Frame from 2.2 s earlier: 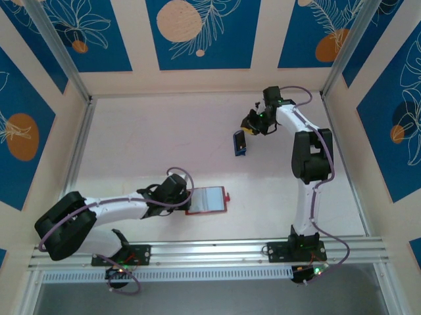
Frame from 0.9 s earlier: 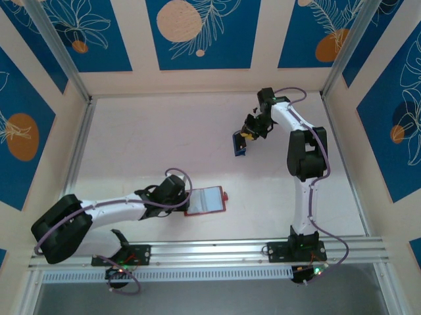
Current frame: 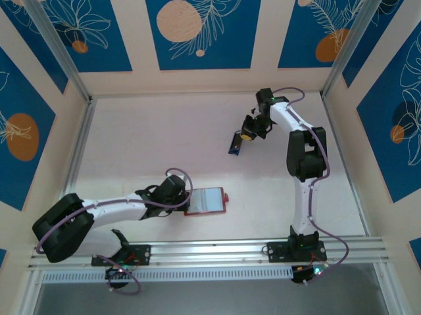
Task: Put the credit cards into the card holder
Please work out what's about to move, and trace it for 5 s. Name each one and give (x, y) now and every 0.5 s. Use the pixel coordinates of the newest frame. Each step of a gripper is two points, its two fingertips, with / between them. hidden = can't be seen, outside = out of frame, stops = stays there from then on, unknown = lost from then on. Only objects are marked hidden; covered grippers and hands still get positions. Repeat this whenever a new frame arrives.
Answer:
black credit card: (237, 141) (239, 140) (240, 140) (240, 139) (221, 170) (207, 188) (202, 191) (202, 193) stops
robot's right gripper: (242, 137)/(242, 137) (243, 136)/(243, 136) (244, 136)/(244, 136) (246, 131)/(246, 131) (223, 167)/(223, 167) (209, 184)/(210, 184) (206, 185)/(206, 185) (205, 186)/(205, 186) (208, 190)/(208, 190) (211, 192)/(211, 192) (208, 190)/(208, 190)

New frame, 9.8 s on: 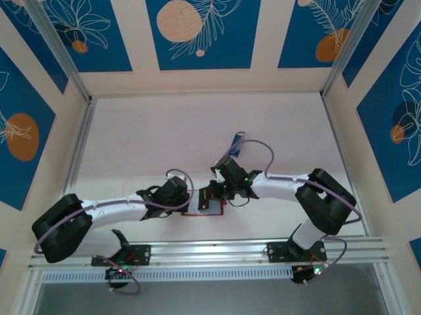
black credit card: (204, 198) (204, 196) (204, 194) (202, 197) (202, 201) (200, 204) (197, 204) (194, 204) (195, 204) (194, 205) (190, 206)
robot's left gripper: (186, 201)/(186, 201) (187, 201)/(187, 201) (187, 201)/(187, 201) (187, 201)/(187, 201) (187, 201)/(187, 201) (187, 200)/(187, 200) (185, 201)/(185, 201) (177, 205)/(178, 205) (171, 209)/(172, 209) stops
robot's right gripper: (206, 196)/(206, 196) (207, 194)/(207, 194) (206, 190)/(206, 190) (205, 195)/(205, 195) (205, 199)/(205, 199) (203, 201)/(203, 202) (200, 201)/(200, 201) (196, 201)/(196, 201) (197, 203)/(202, 204) (196, 202)/(200, 203) (194, 207)/(195, 207)

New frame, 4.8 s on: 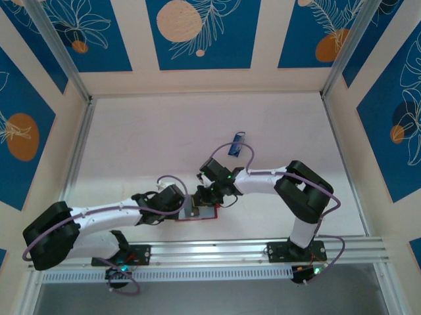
robot's right gripper: (195, 205)/(198, 205) (191, 207)/(192, 207) (192, 208)/(197, 208) (196, 206)/(196, 206) (194, 211)/(194, 211) (195, 207)/(196, 207) (204, 198)/(208, 197) (200, 199)/(205, 198) (190, 202)/(195, 202) (185, 202)/(190, 203) (185, 202)/(189, 203)

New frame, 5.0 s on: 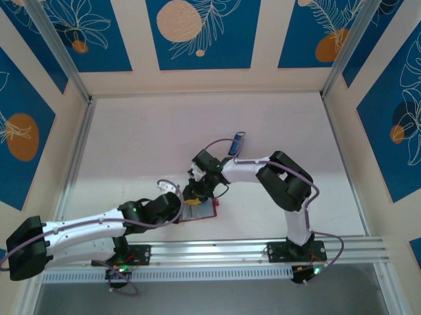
red card holder: (195, 207) (195, 207) (193, 207) (191, 207) (191, 207) (191, 207) (195, 202) (199, 197) stops
robot's left gripper: (178, 206)/(178, 206) (186, 214)/(186, 214) (183, 210)/(183, 210) (177, 209)/(177, 209) (164, 207)/(164, 207) (180, 200)/(181, 201) (181, 202)/(182, 202) (185, 200)/(185, 200) stops
robot's right gripper: (185, 202)/(189, 203) (185, 202)/(189, 203) (189, 195)/(194, 196) (197, 200)/(199, 200) (197, 206)/(199, 206) (197, 206)/(199, 206) (205, 199)/(207, 199) (212, 181)/(215, 181) (242, 134)/(248, 136) (242, 139)/(246, 141) (240, 138)/(243, 139)

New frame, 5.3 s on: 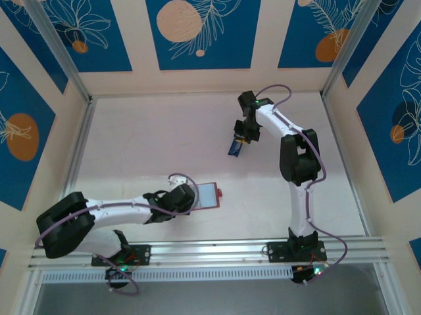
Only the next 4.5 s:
white credit card: (237, 142) (236, 140) (205, 171) (194, 187) (193, 190) (195, 193) (198, 198) stops
robot's right gripper: (239, 141)/(241, 141) (238, 136)/(238, 137) (206, 178)/(207, 178) (196, 185)/(196, 185) (195, 186)/(195, 186) (196, 192)/(197, 192) (199, 196)/(200, 196) (199, 199)/(199, 199) (202, 202)/(202, 202) (197, 197)/(197, 197)

